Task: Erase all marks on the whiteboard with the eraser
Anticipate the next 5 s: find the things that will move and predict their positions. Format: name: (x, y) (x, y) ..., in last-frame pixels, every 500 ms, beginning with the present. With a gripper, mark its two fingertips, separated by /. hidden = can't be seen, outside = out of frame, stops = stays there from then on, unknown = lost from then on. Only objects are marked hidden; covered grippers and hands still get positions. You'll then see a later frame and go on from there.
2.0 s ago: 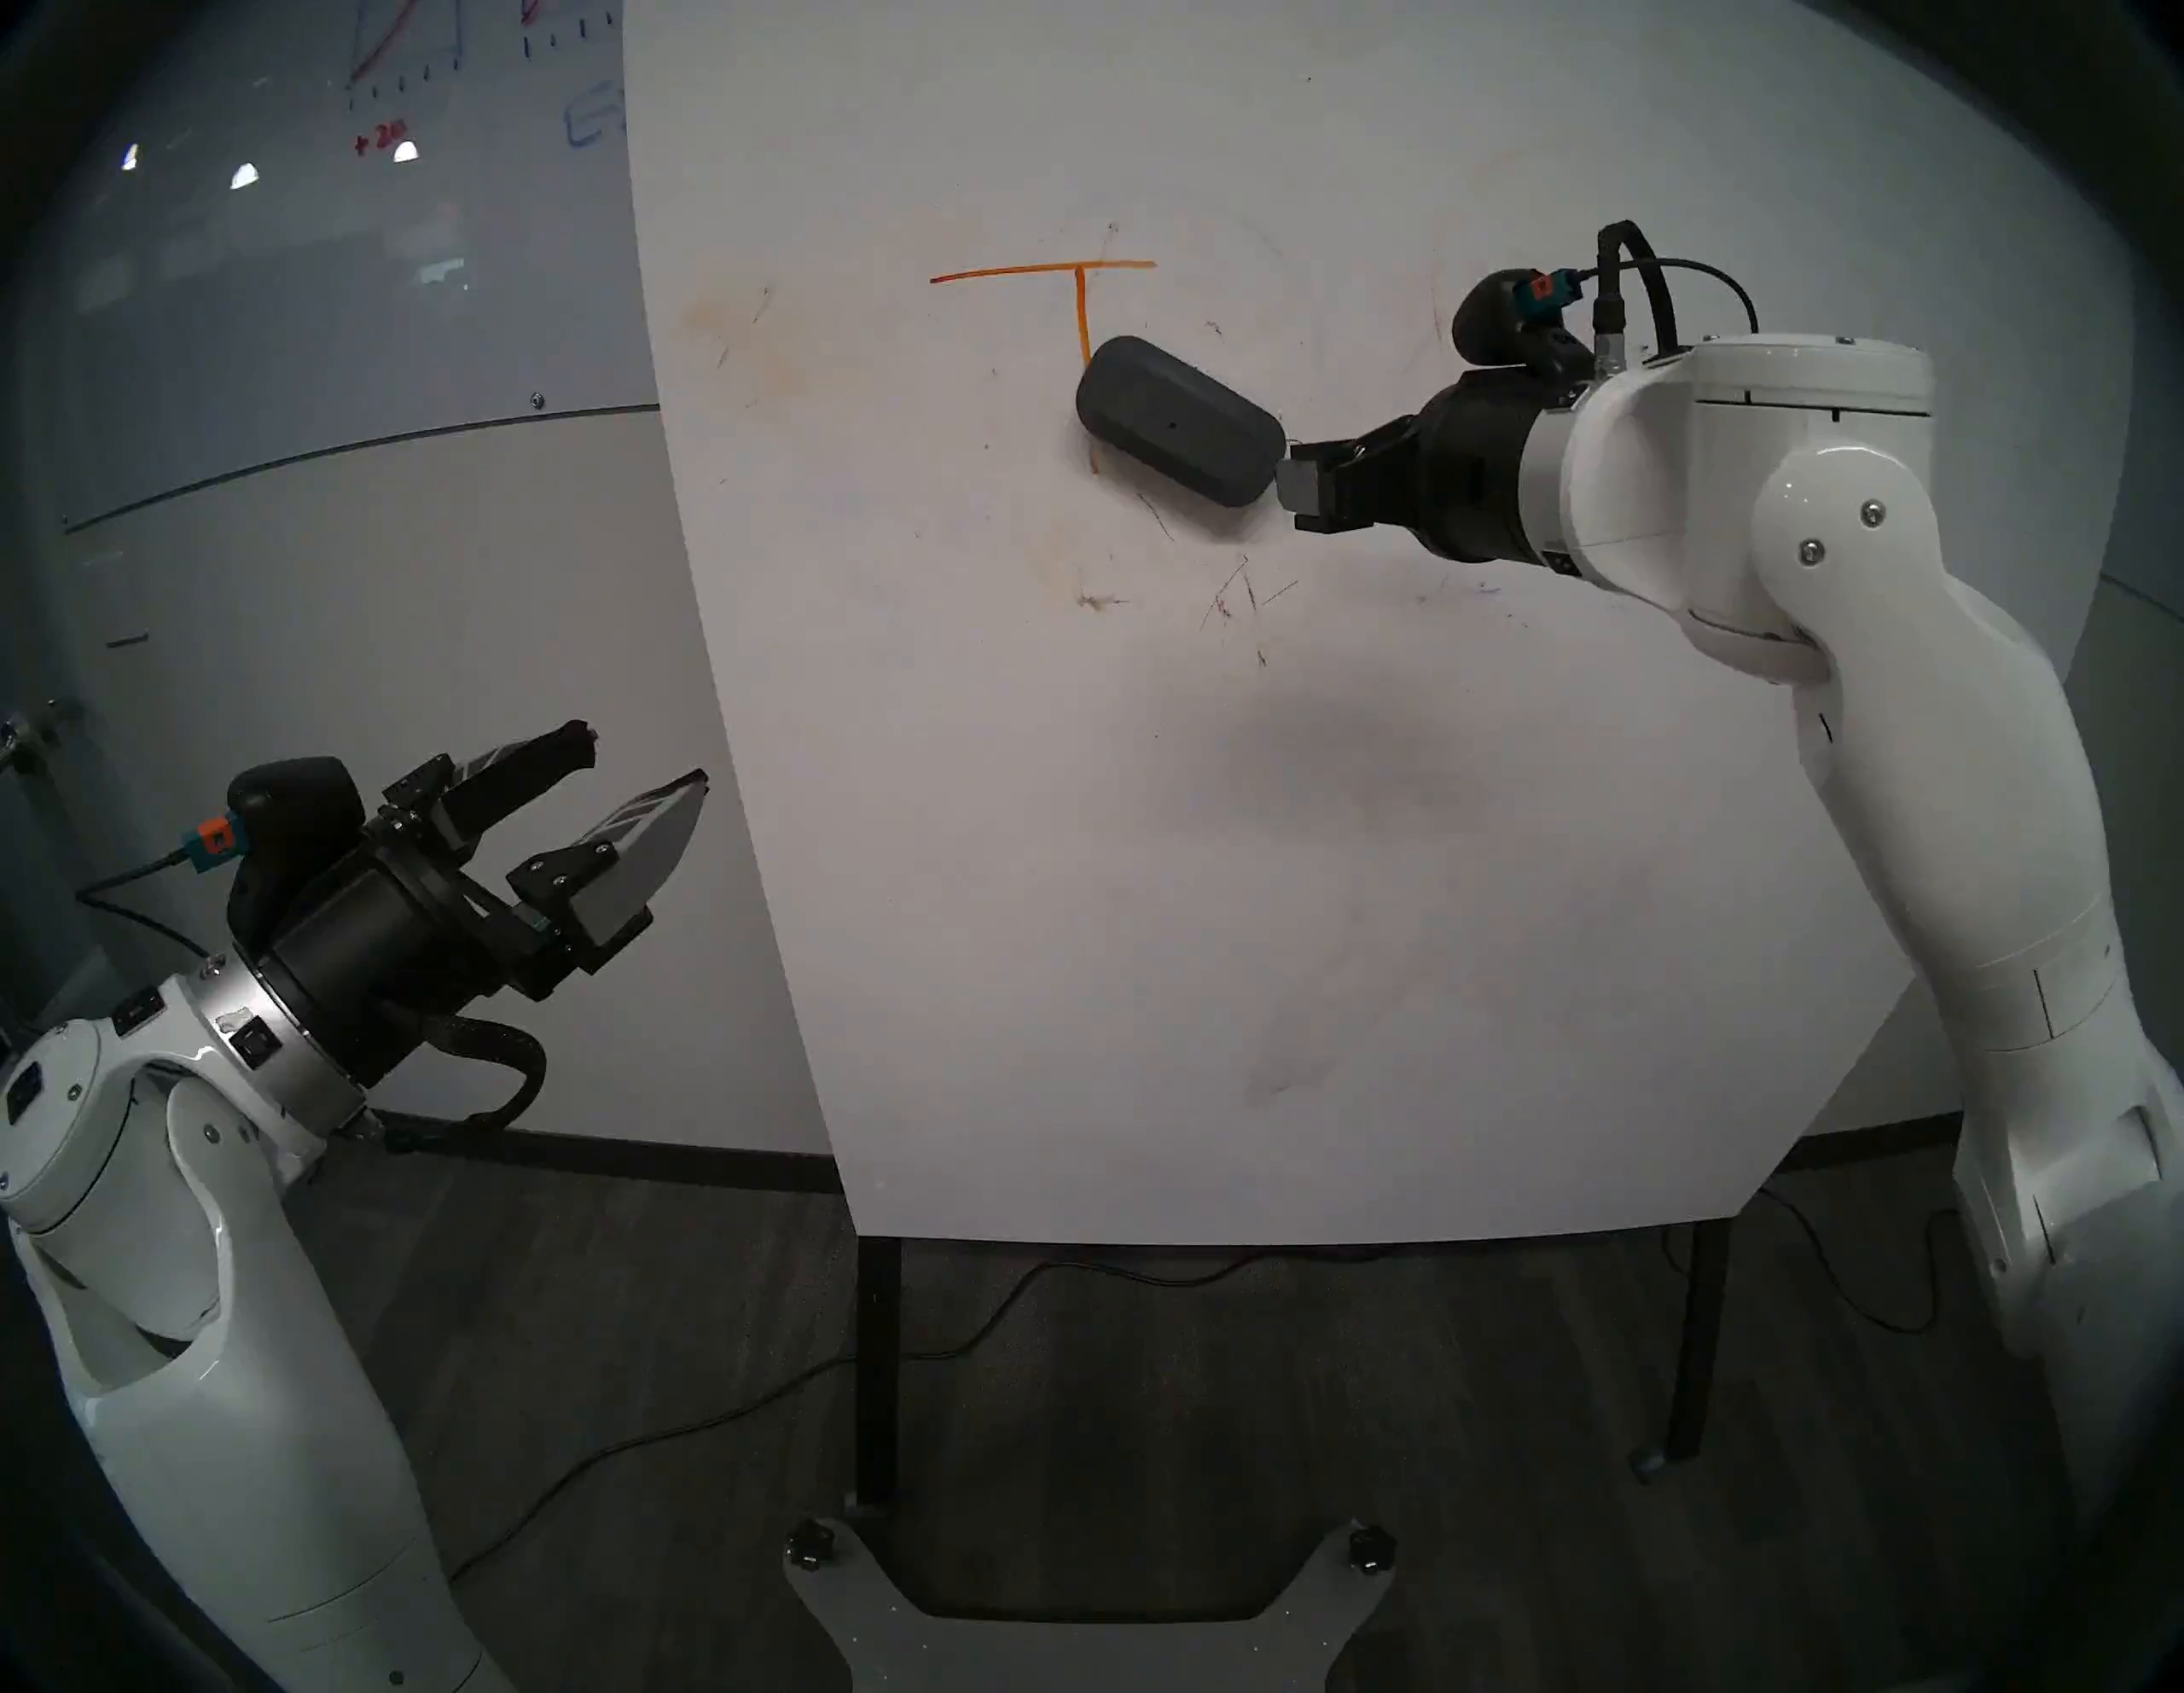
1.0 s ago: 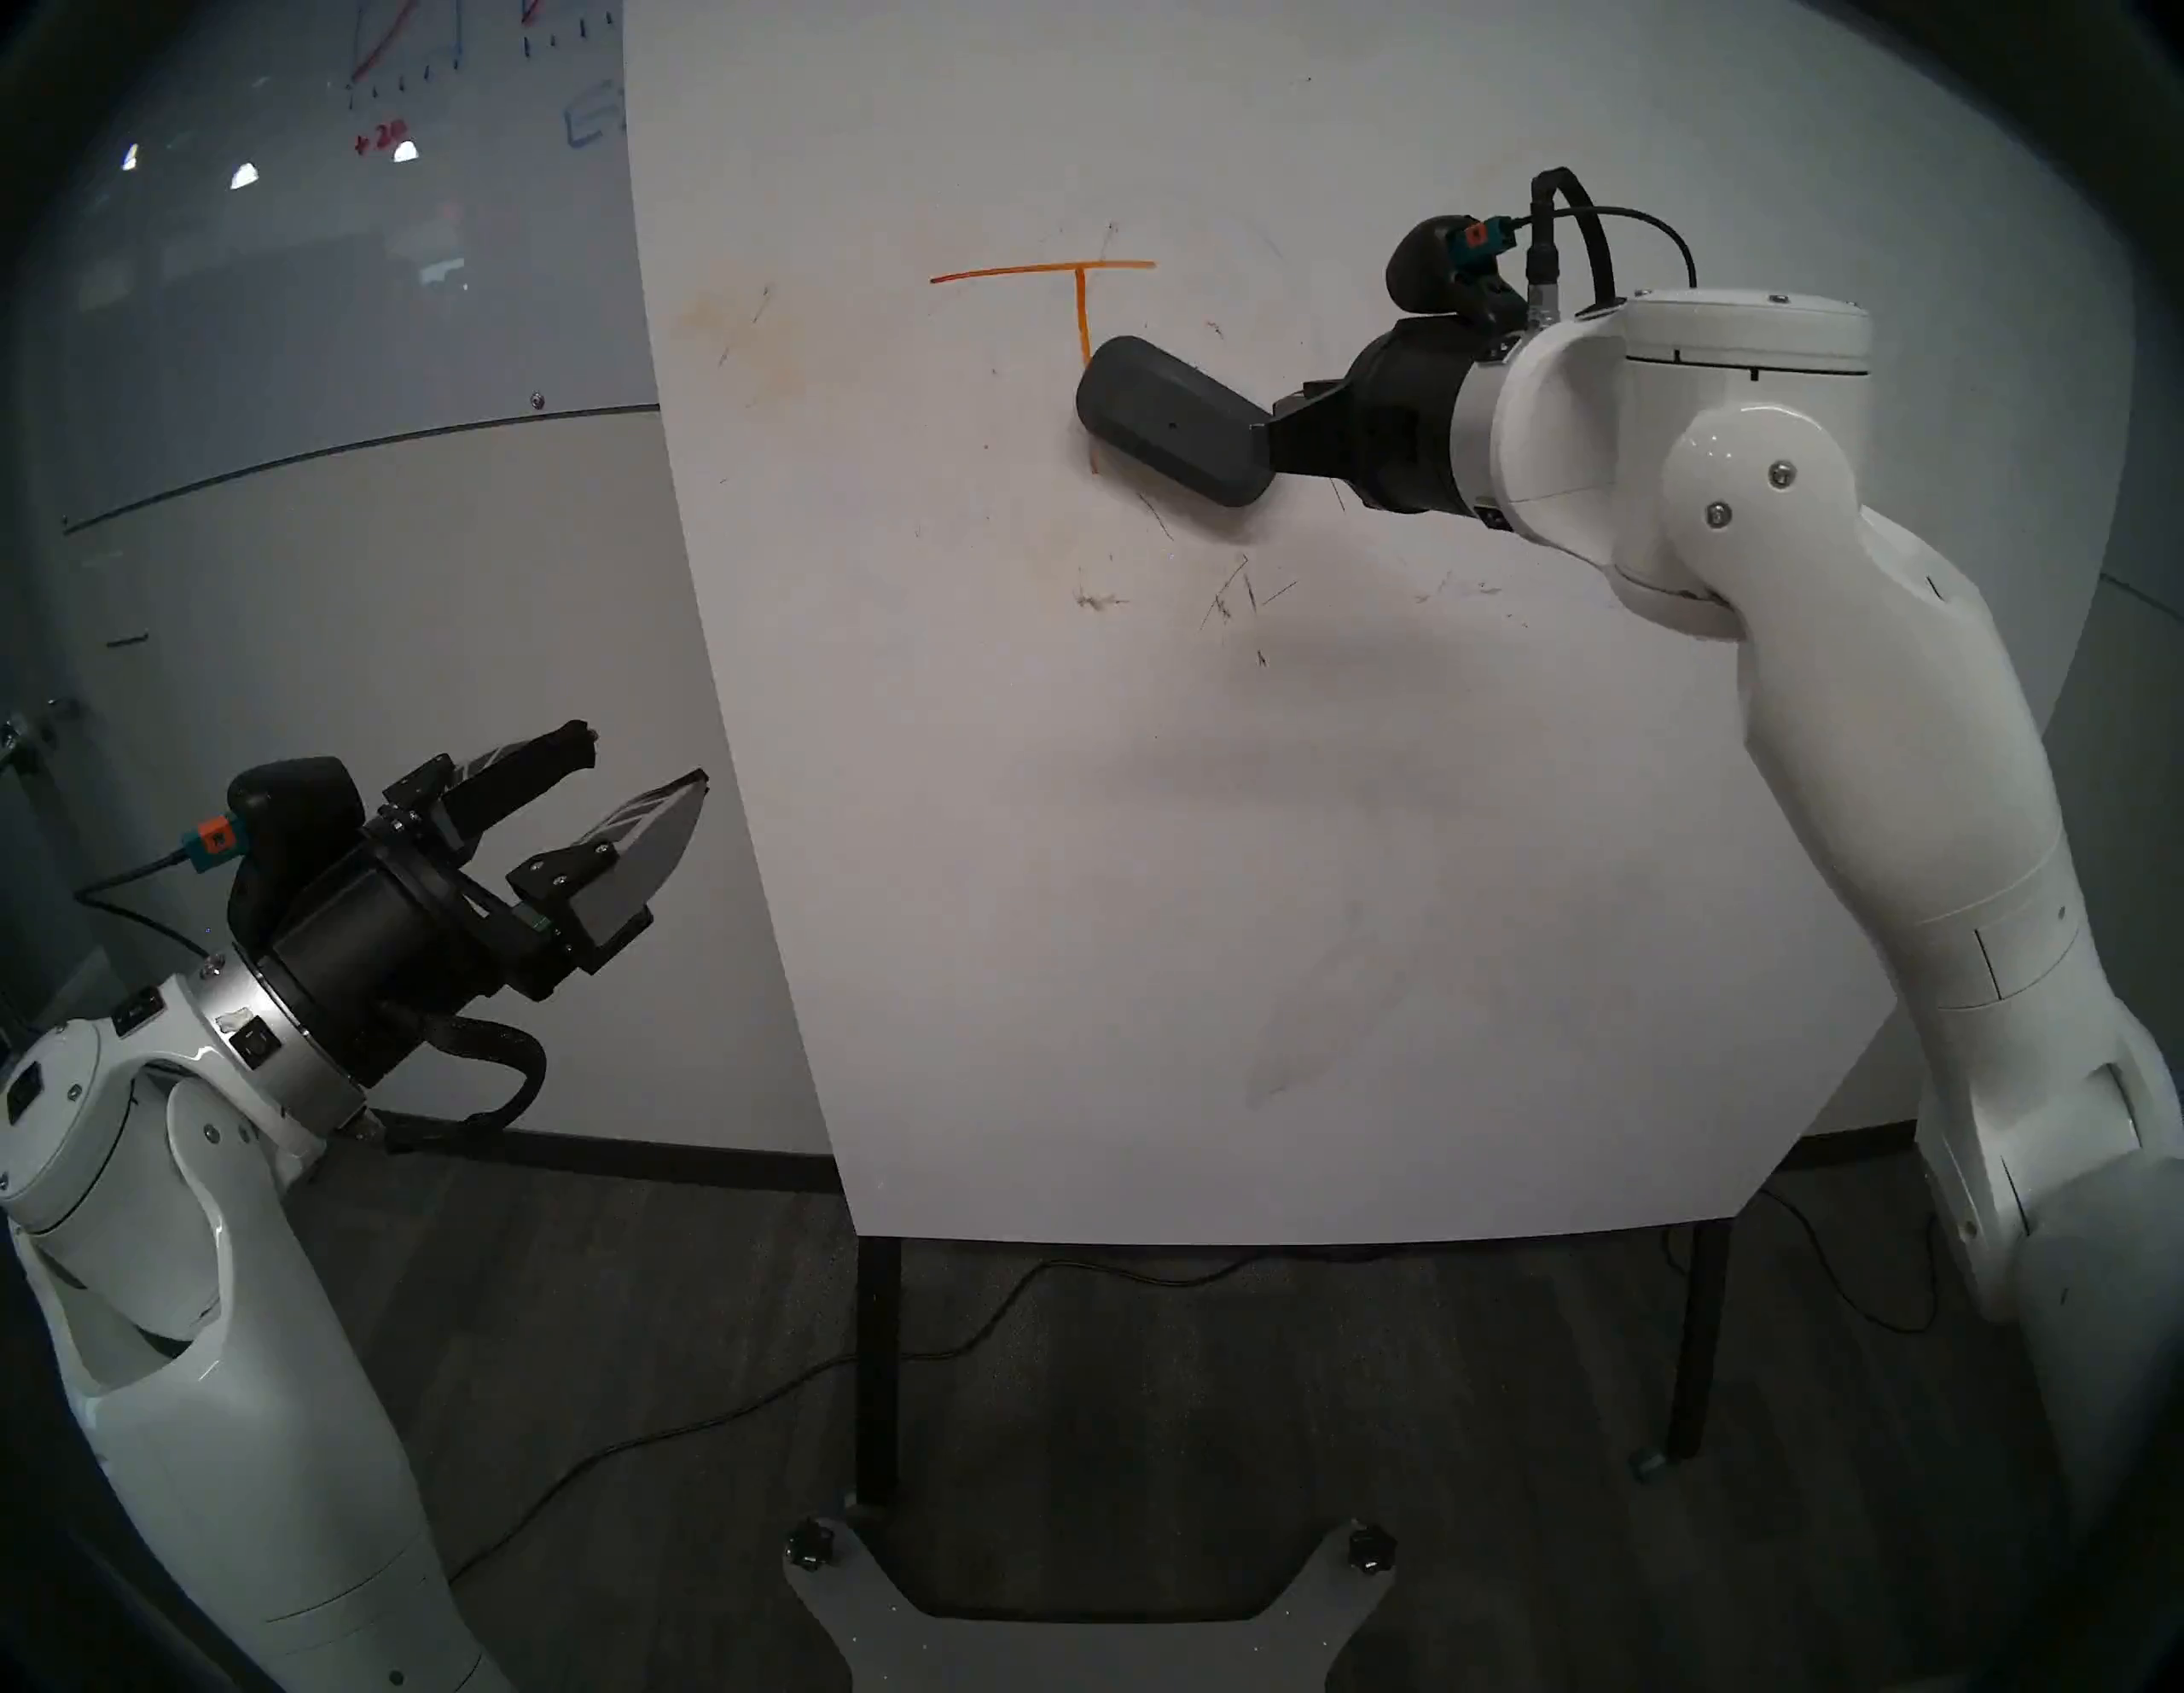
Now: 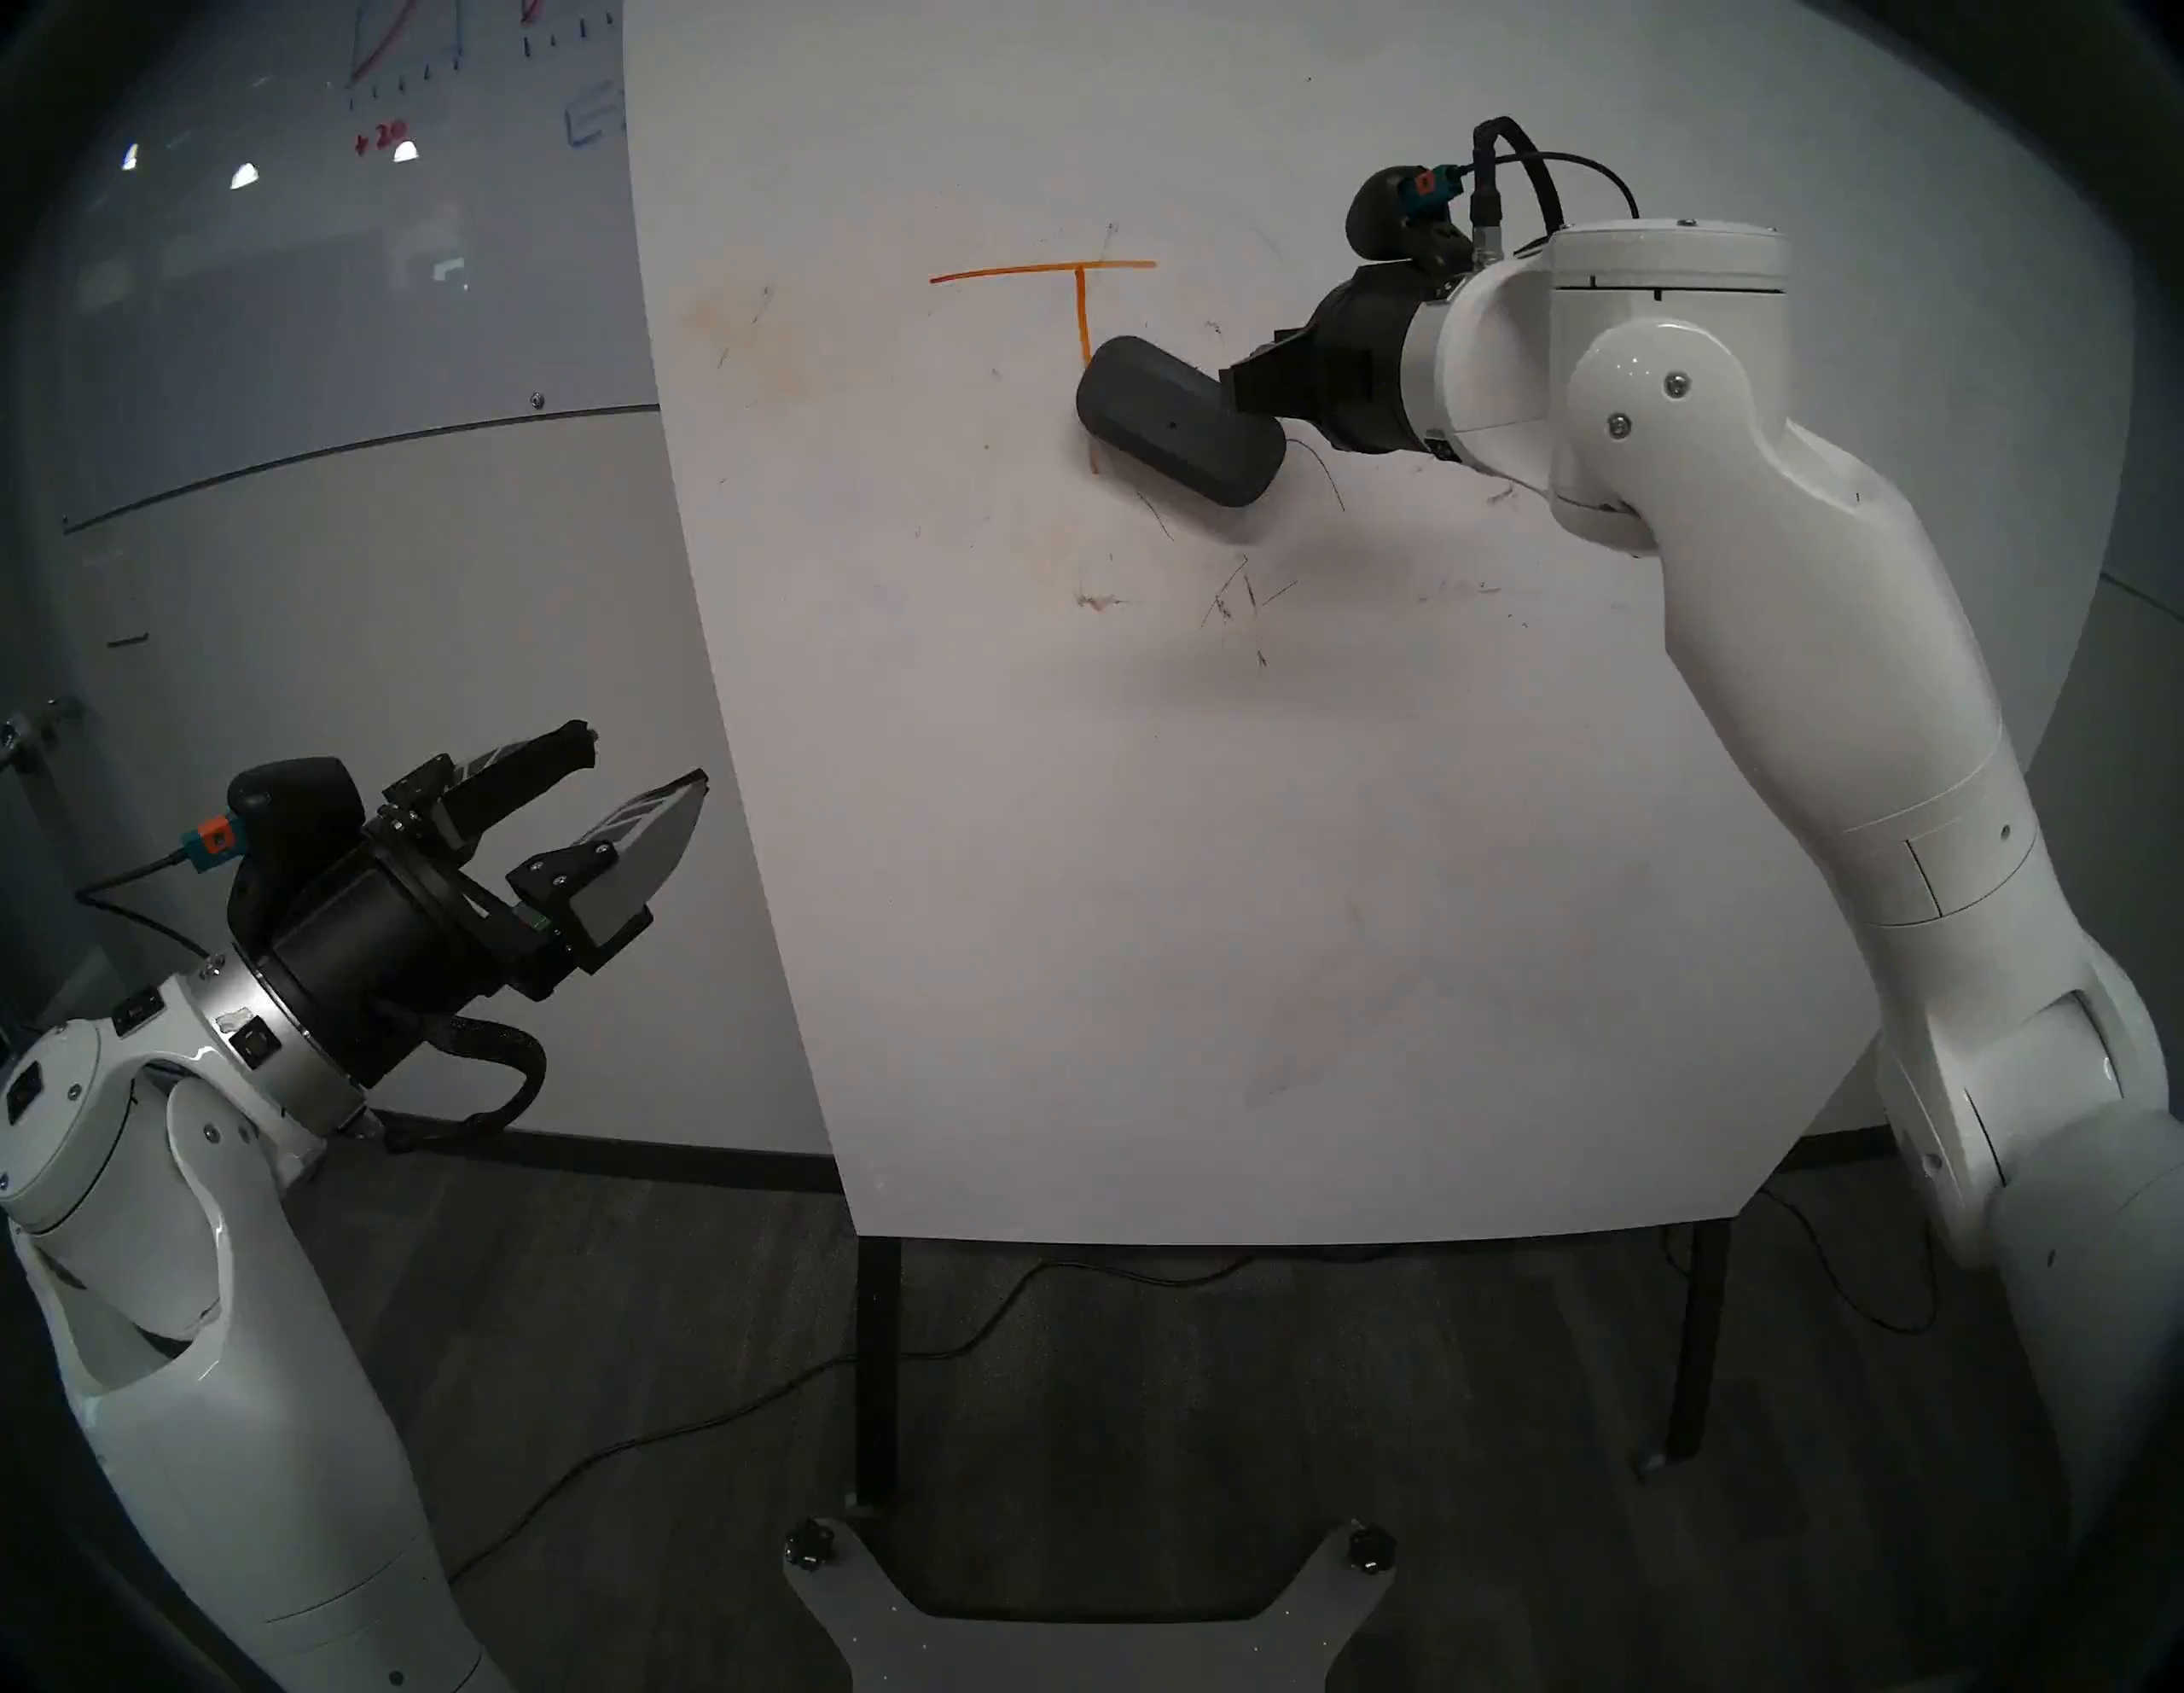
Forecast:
dark gray eraser: (1181, 420) (1181, 420) (1181, 420) (1181, 420) (1181, 421) (1179, 425) (1172, 435) (1160, 451) (1146, 462) (1117, 475) (1109, 478)
robot's right gripper: (1270, 357)/(1266, 358) (1254, 385)/(1250, 386) (1239, 392)/(1234, 393) (1259, 372)/(1254, 373) (1274, 376)/(1270, 377) (1263, 387)/(1258, 387) (1252, 400)/(1247, 401) (1236, 436)/(1232, 436) (1222, 459)/(1217, 460) (1179, 484)/(1175, 484) (1181, 483)/(1177, 484)

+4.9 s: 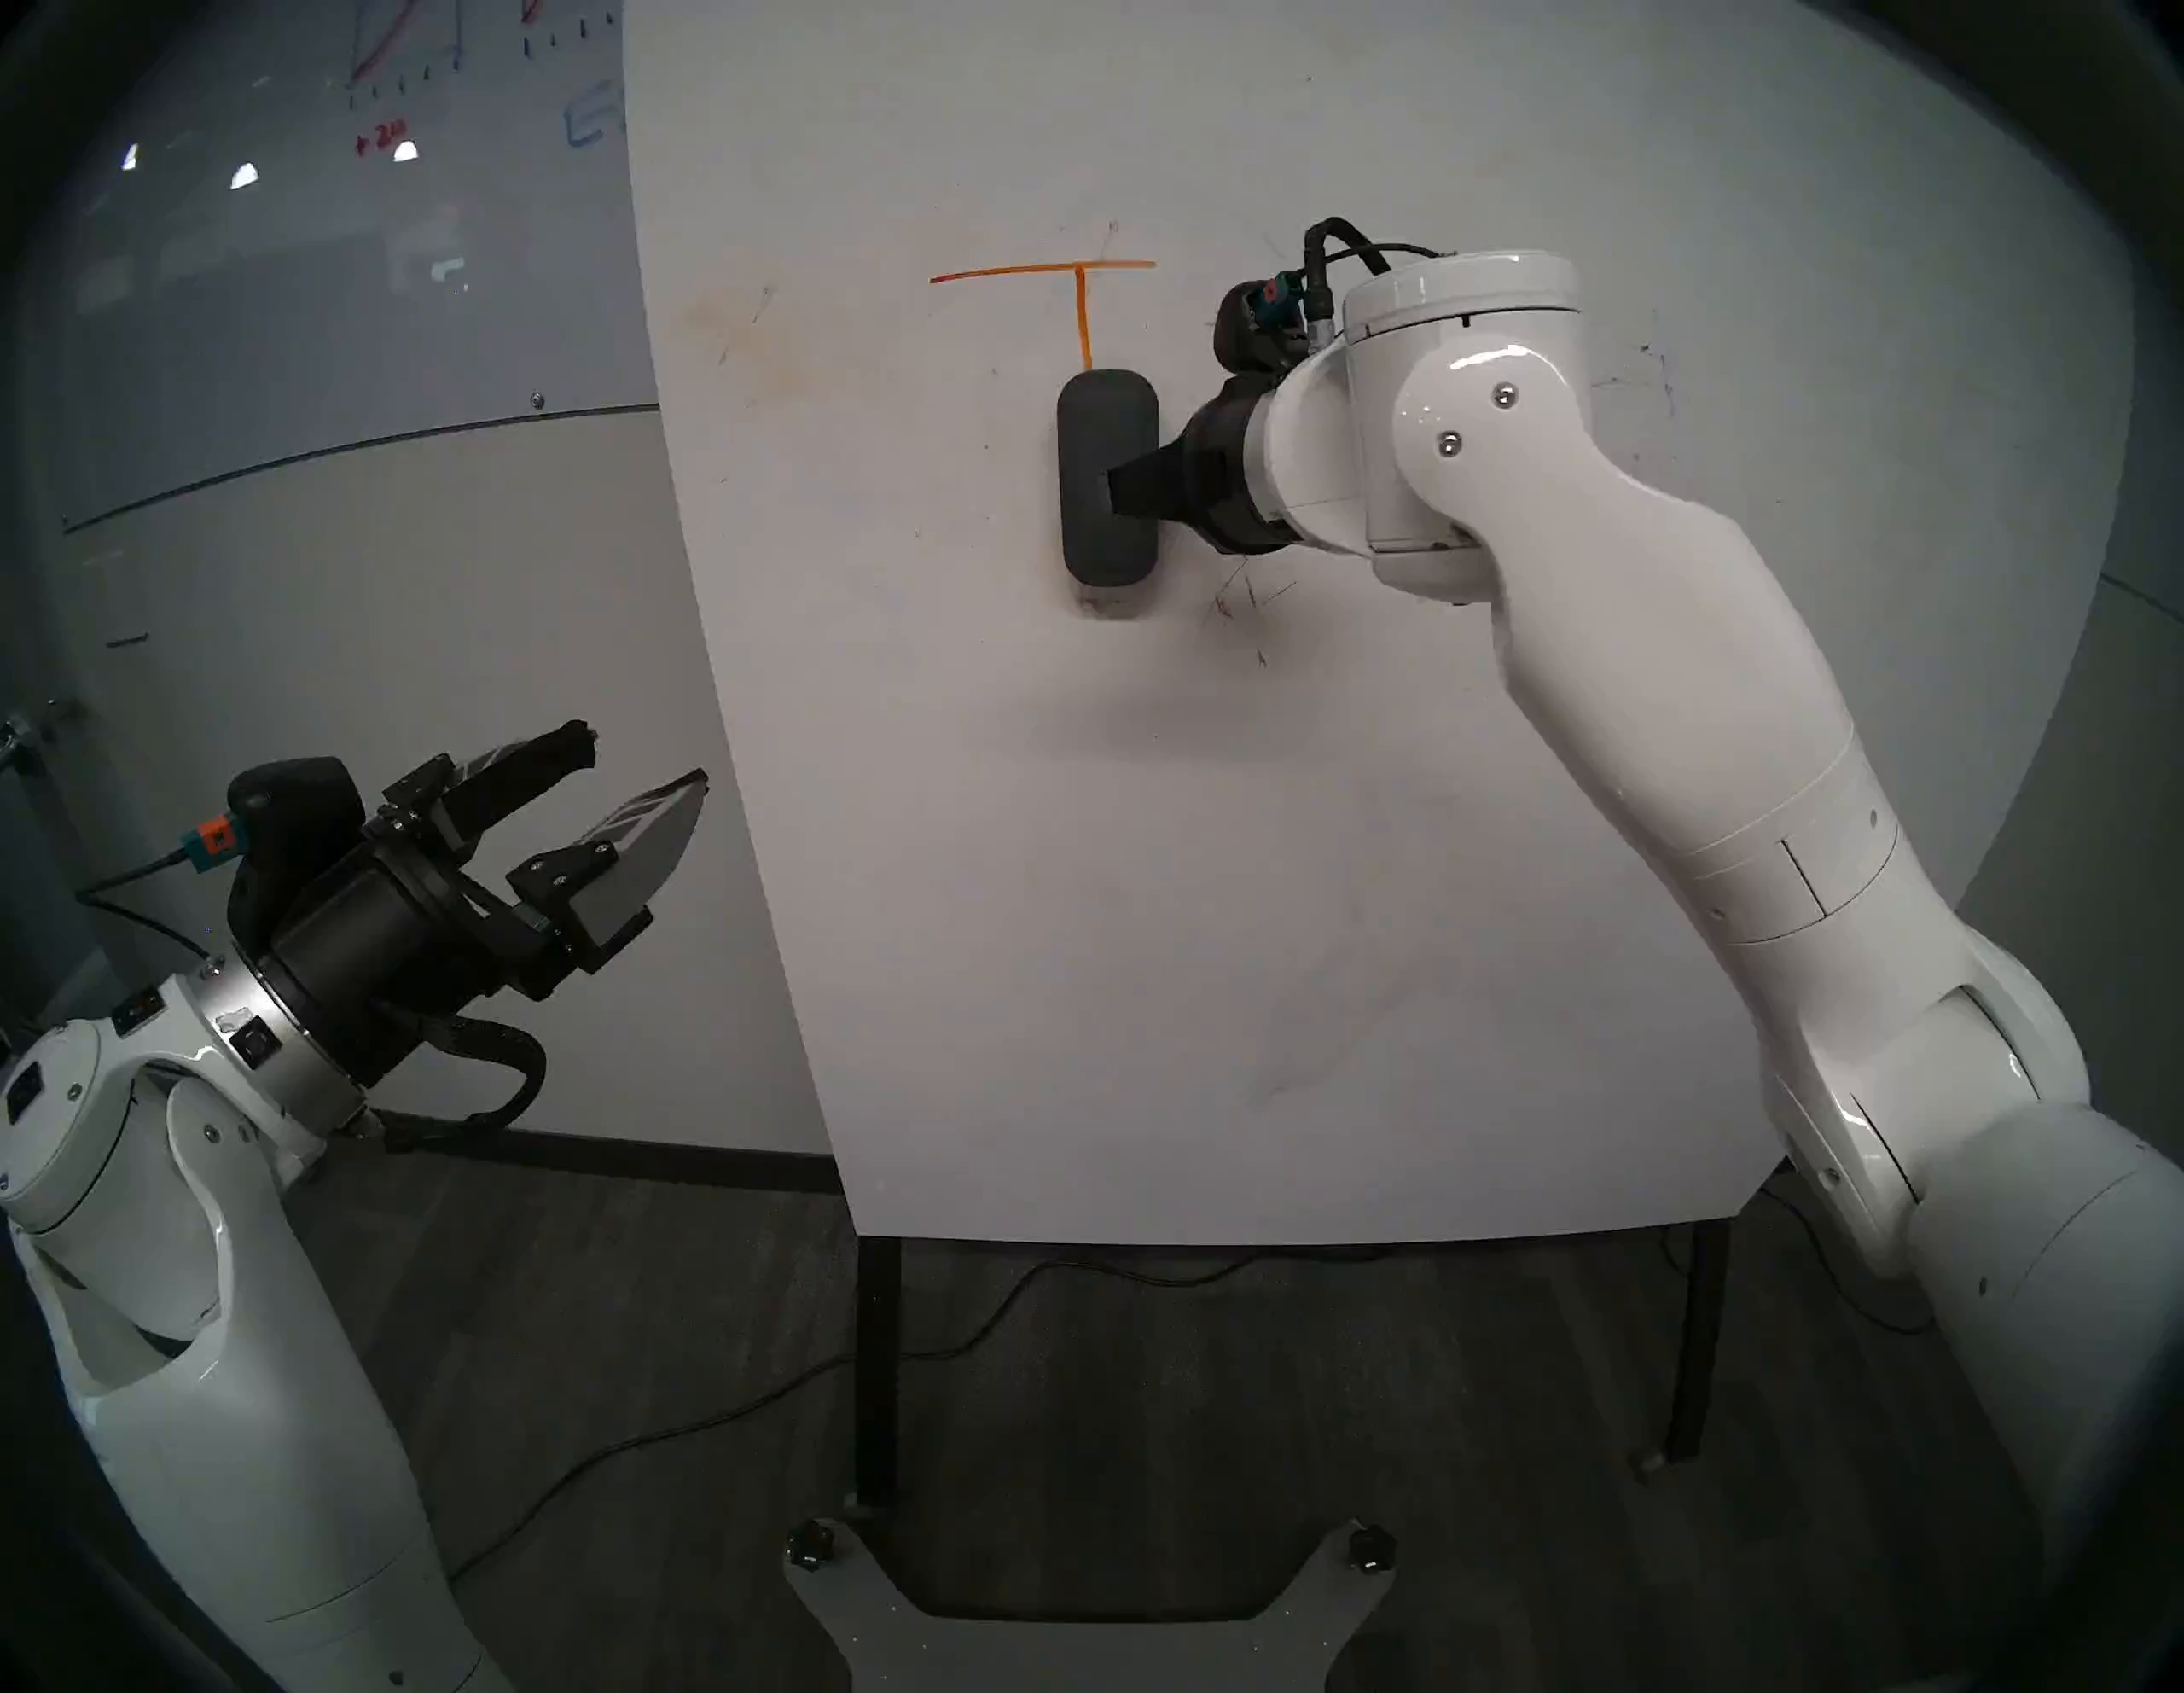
robot's left gripper: (594, 720)/(699, 762) (594, 720)/(699, 762) (594, 720)/(699, 762) (594, 720)/(699, 763) (594, 720)/(699, 763) (594, 720)/(699, 763) (594, 720)/(699, 763) (594, 720)/(699, 762) (596, 720)/(701, 762) (673, 709)/(781, 748) (817, 684)/(927, 724)
robot's right gripper: (1175, 487)/(1171, 487) (1232, 459)/(1228, 460) (1321, 460)/(1316, 460) (1444, 554)/(1440, 553) (1518, 588)/(1514, 587) (1561, 604)/(1558, 603) (1599, 655)/(1521, 631) stops

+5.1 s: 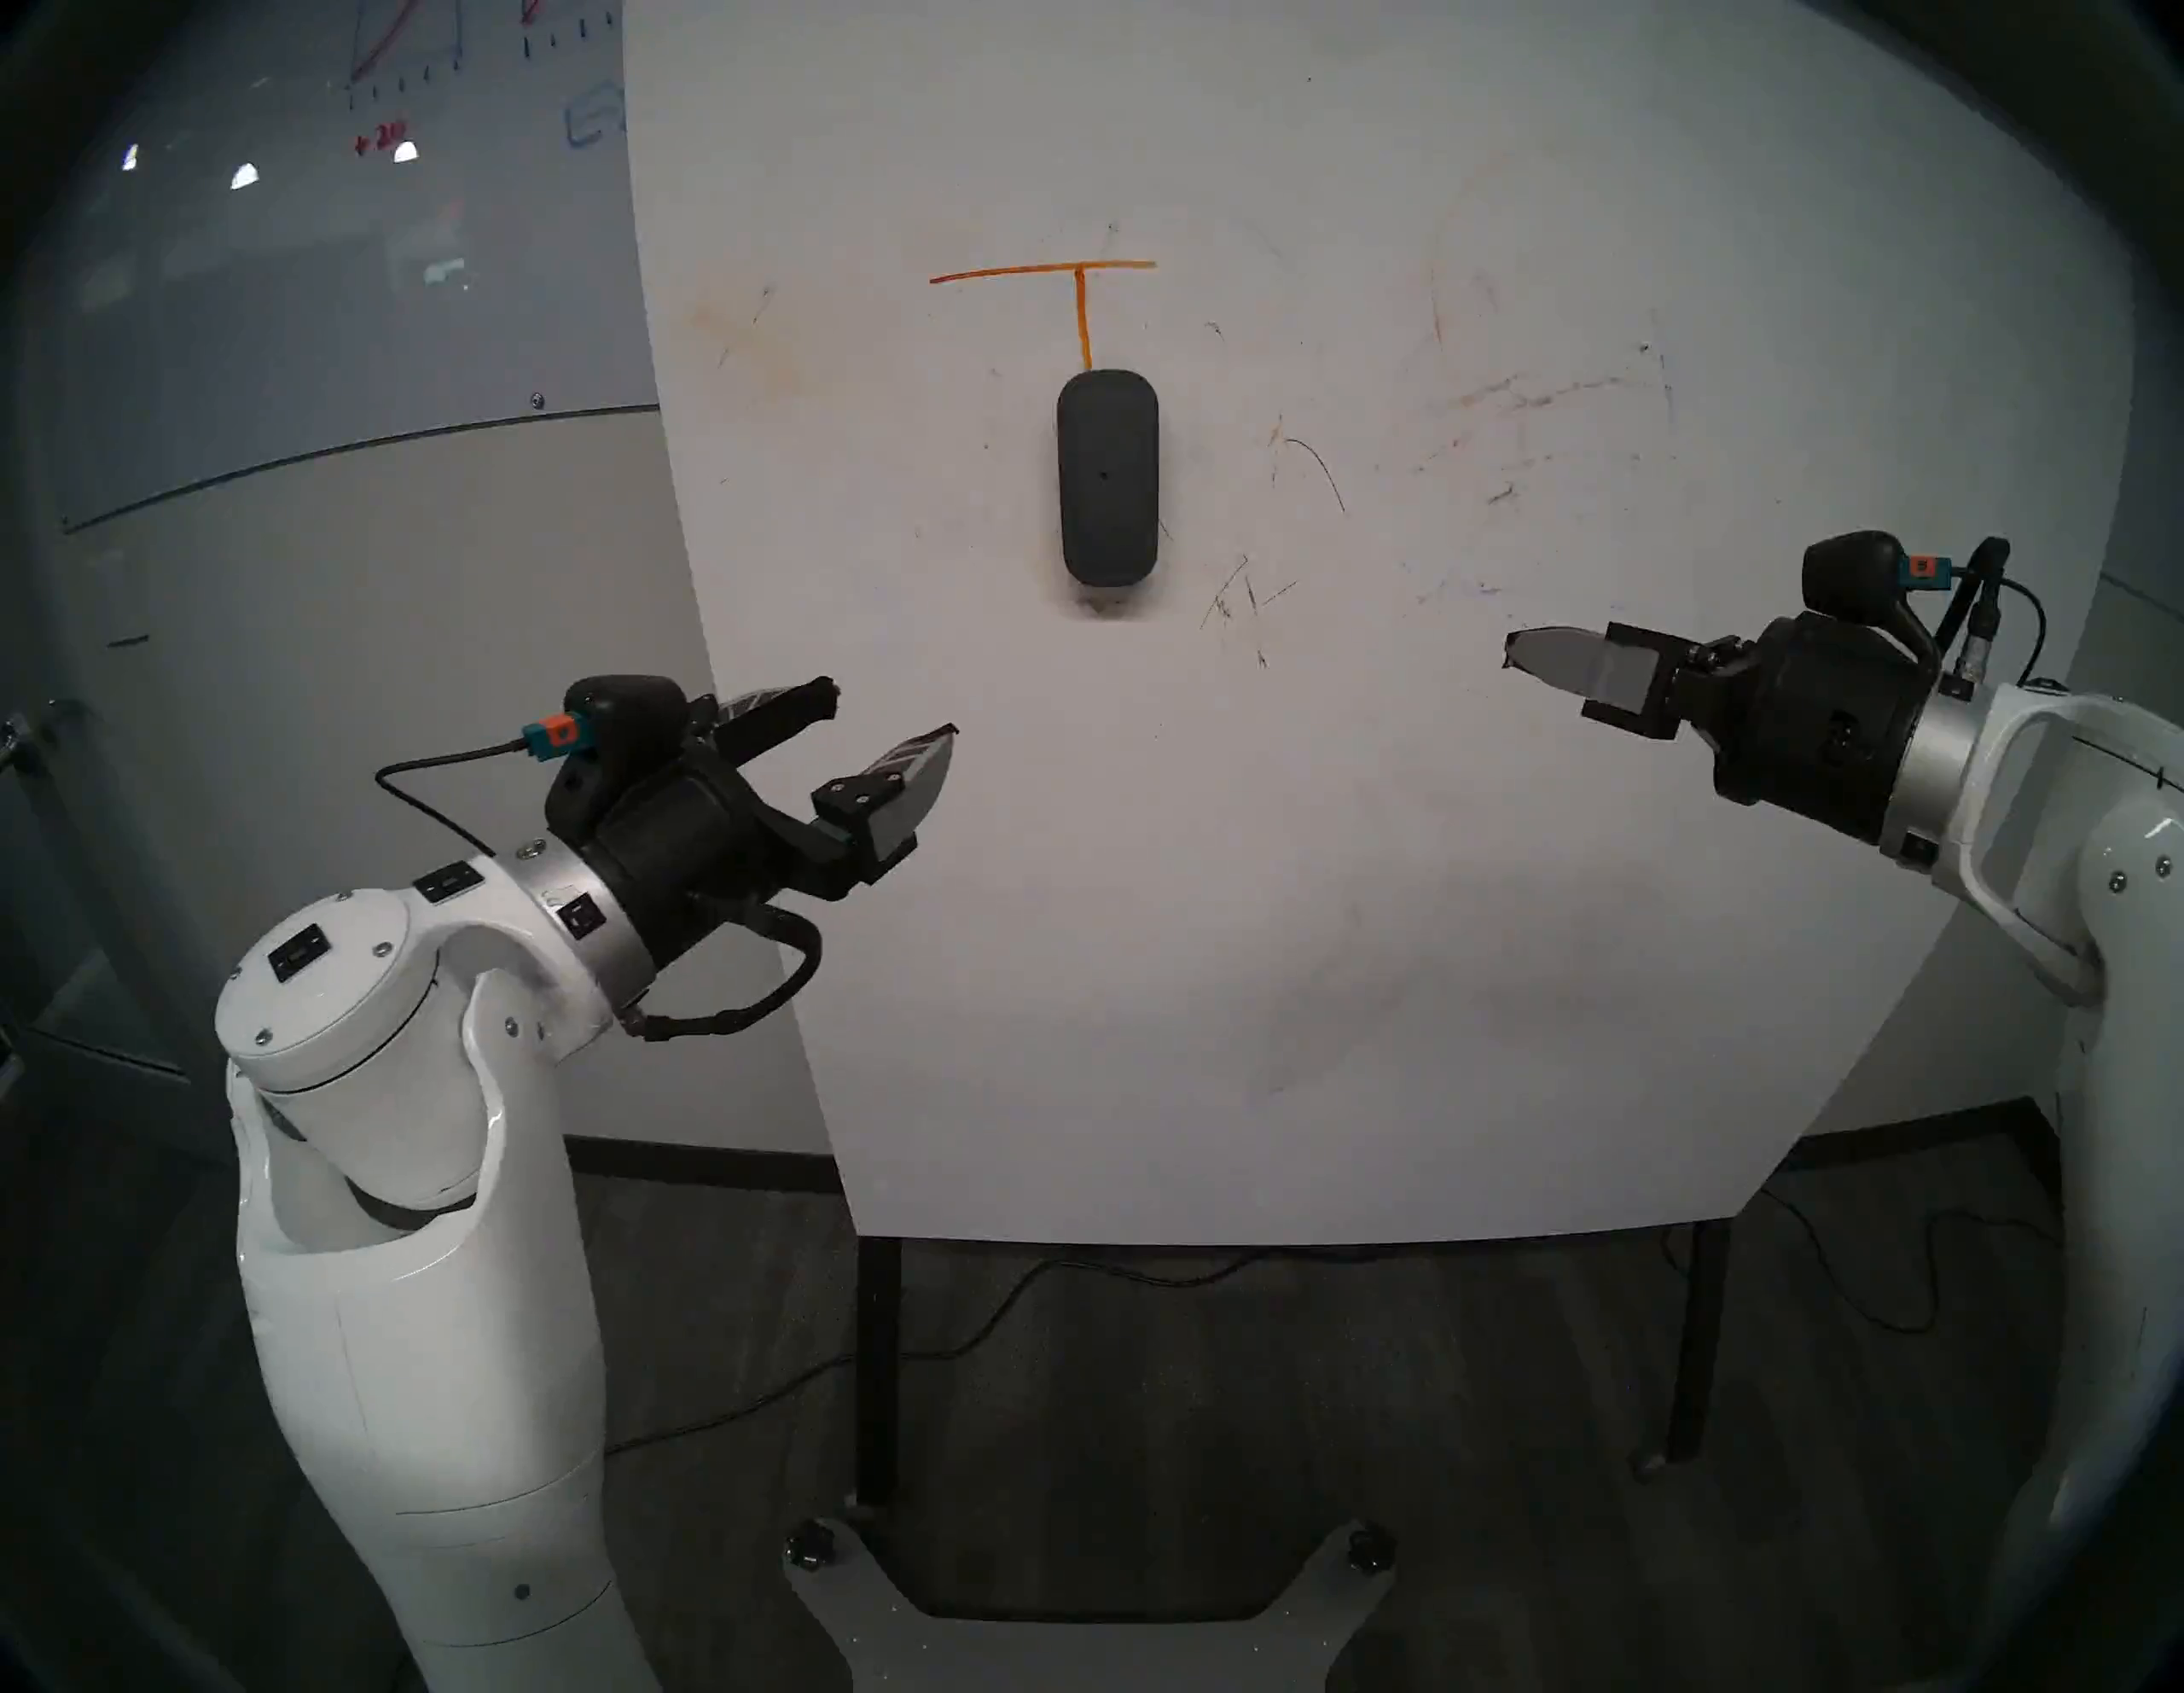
robot's left gripper: (840, 676)/(951, 715) (985, 614)/(1105, 658) (1014, 548)/(1148, 586) (1015, 504)/(1151, 521) (1027, 456)/(1166, 460) (1040, 461)/(1176, 457) (1040, 457)/(1177, 452) (1030, 457)/(1164, 449) (1048, 469)/(1179, 463) stops

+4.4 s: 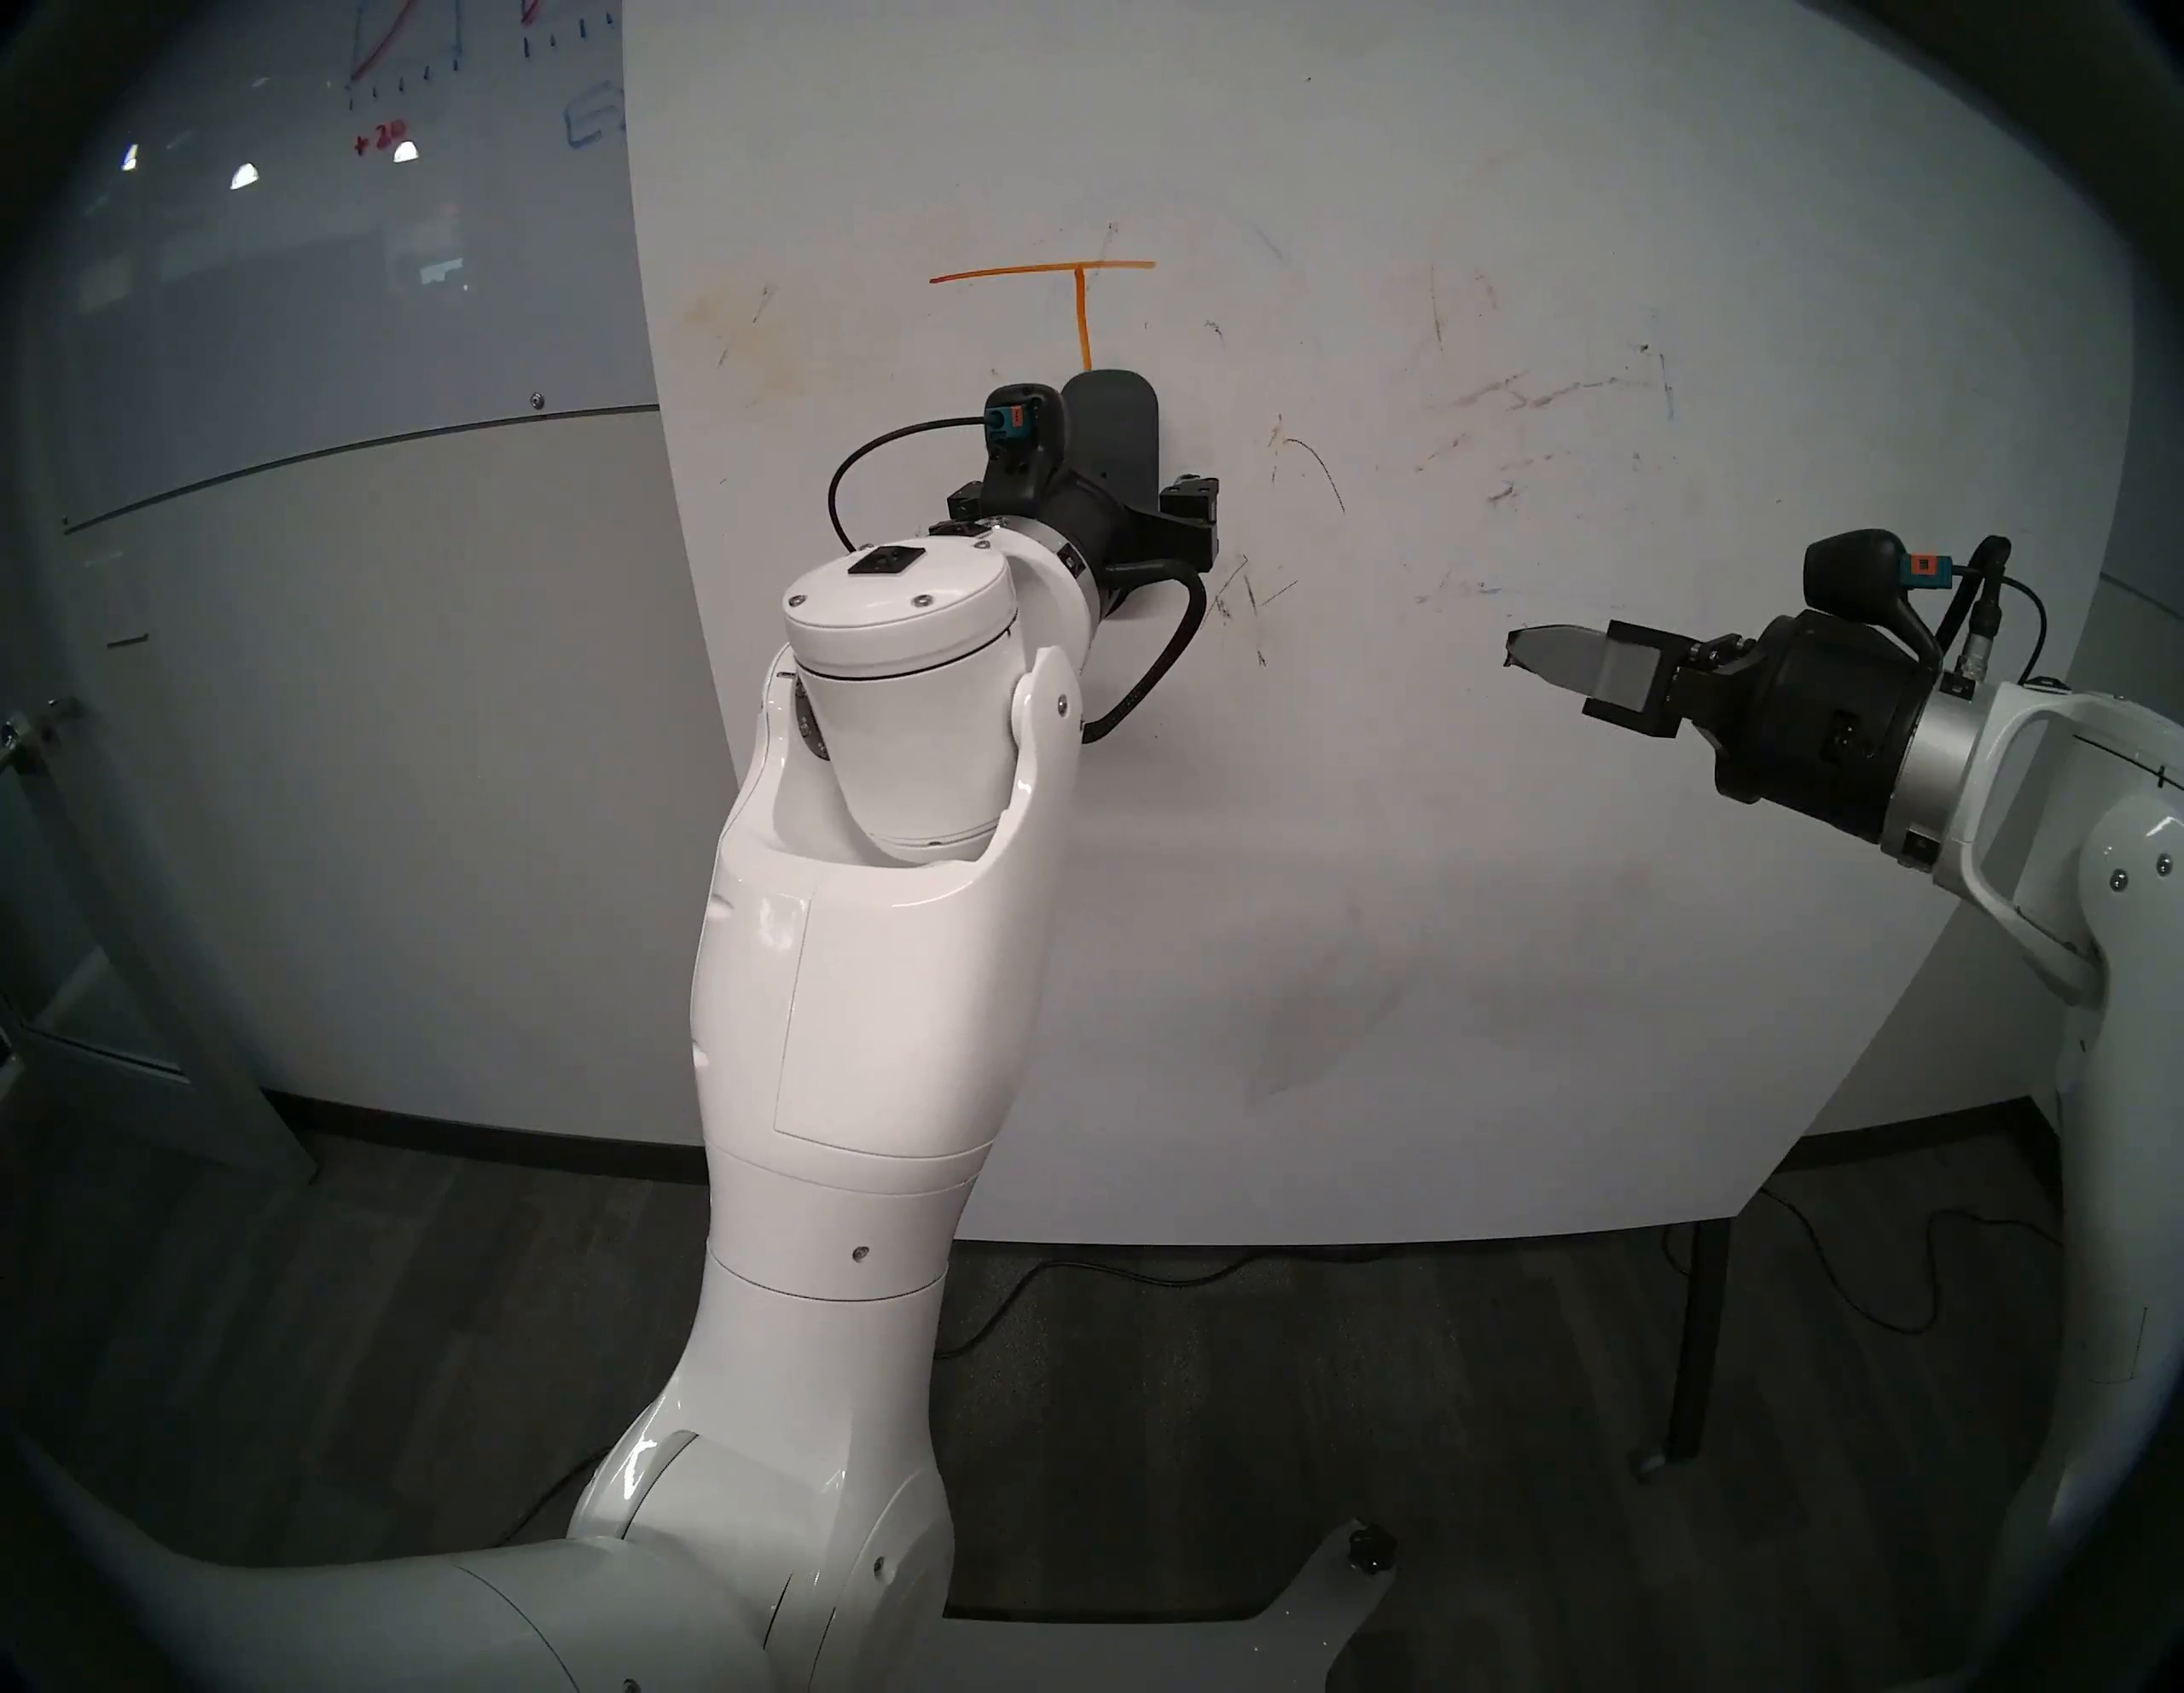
dark gray eraser: (1109, 478) (1109, 478) (1109, 478) (1109, 478) (1109, 478) (1108, 476) (1102, 466) (1097, 456) (1099, 411) (1103, 357) (1132, 327)
robot's left gripper: (1071, 466)/(1201, 462) (1064, 474)/(1191, 468) (1069, 458)/(1197, 451) (1070, 455)/(1200, 450) (1062, 451)/(1192, 444) (1074, 453)/(1174, 446) (1085, 452)/(1162, 446) (1073, 436)/(1149, 430) (1063, 379)/(1141, 372) (1063, 309)/(1143, 300) (1124, 302)/(1202, 296)

